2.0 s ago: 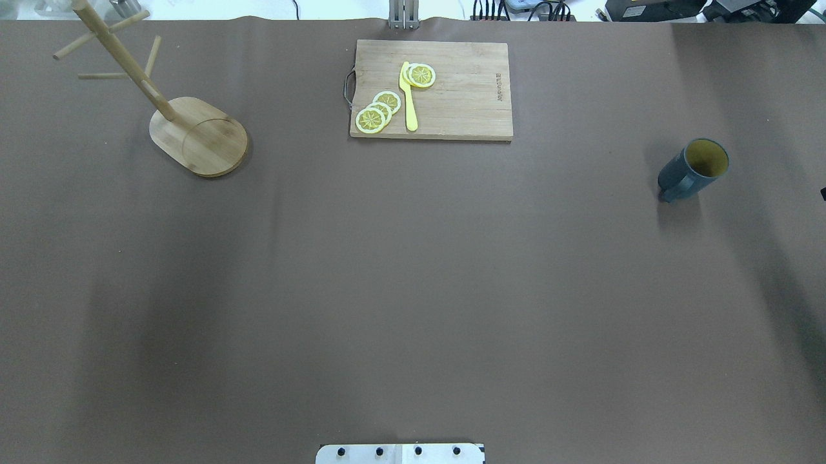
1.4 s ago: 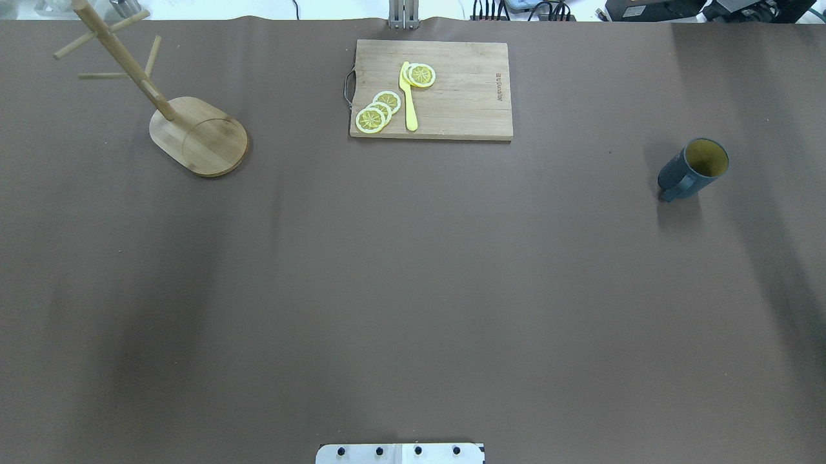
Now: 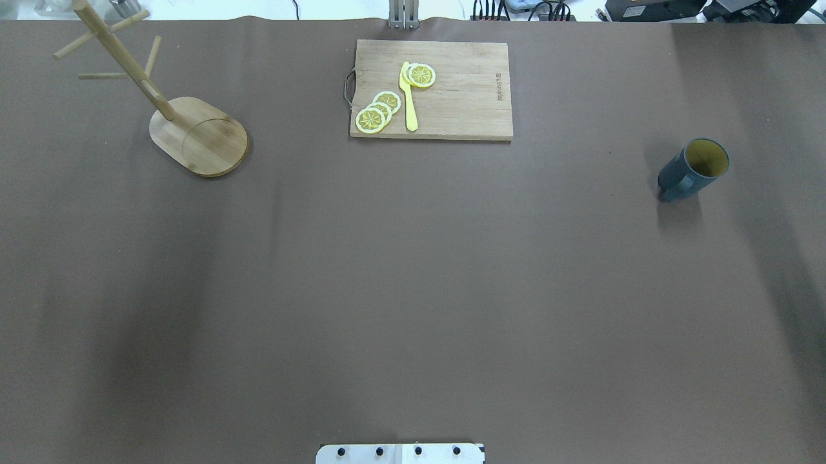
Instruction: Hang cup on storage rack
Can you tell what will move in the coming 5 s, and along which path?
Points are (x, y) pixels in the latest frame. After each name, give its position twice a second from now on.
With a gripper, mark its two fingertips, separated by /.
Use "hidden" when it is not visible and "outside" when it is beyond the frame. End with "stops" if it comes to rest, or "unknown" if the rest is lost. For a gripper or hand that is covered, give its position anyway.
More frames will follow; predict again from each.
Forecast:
blue mug: (693, 169) (693, 169) (693, 169) (693, 169) (692, 169) (682, 166) (642, 167) (524, 189) (415, 216) (390, 235) (376, 245)
robot's right gripper: outside (770, 155)/(810, 148) (725, 151)/(761, 142) (727, 158)/(764, 153) (706, 154)/(744, 151) (701, 164)/(726, 162) (675, 156)/(677, 156) (555, 188)/(556, 188) (442, 216)/(444, 216) (404, 235)/(415, 236) (401, 194)/(450, 200)

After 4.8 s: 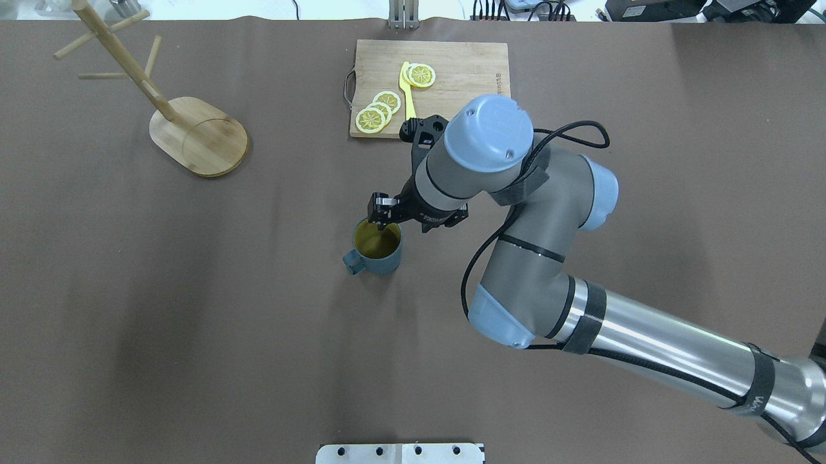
blue mug: (376, 245) (376, 245) (376, 245) (376, 245) (376, 245) (376, 245) (376, 245) (374, 242) (341, 180) (284, 97) (219, 16)
robot's left gripper: outside outside/(17, 166) (173, 189)/(198, 205) (302, 217)/(326, 244) (326, 246)/(349, 277) (331, 252)/(354, 283) (339, 252)/(361, 280) (351, 263)/(357, 270) (337, 218)/(344, 222) (277, 120)/(281, 116) (225, 32)/(223, 20)
robot's right gripper: (392, 225)/(424, 226) (474, 162)/(521, 170) (599, 148)/(644, 151) (642, 151)/(687, 152) stops

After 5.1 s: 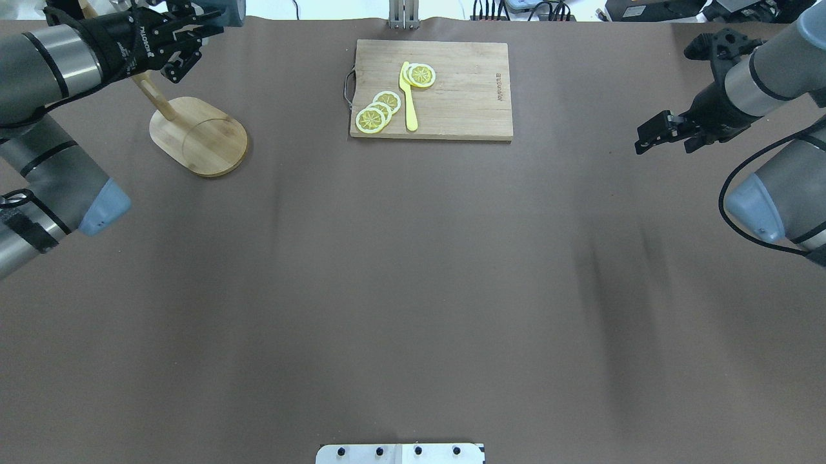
blue mug: (212, 6) (193, 9) (172, 16) (152, 26) stops
robot's left gripper: (221, 27)/(219, 15) (197, 10)/outside (162, 24)/(153, 11) (148, 21)/(139, 9) (146, 31)/(126, 4) (109, 68)/(68, 8) (30, 138)/(11, 93) outside outside outside outside
robot's right gripper: (639, 150)/(684, 149) (638, 150)/(684, 148) (639, 151)/(684, 150) (637, 152)/(683, 151) (634, 154)/(679, 152) (631, 153)/(676, 152) (634, 151)/(679, 149) (666, 130)/(714, 129) (776, 125)/outside outside outside

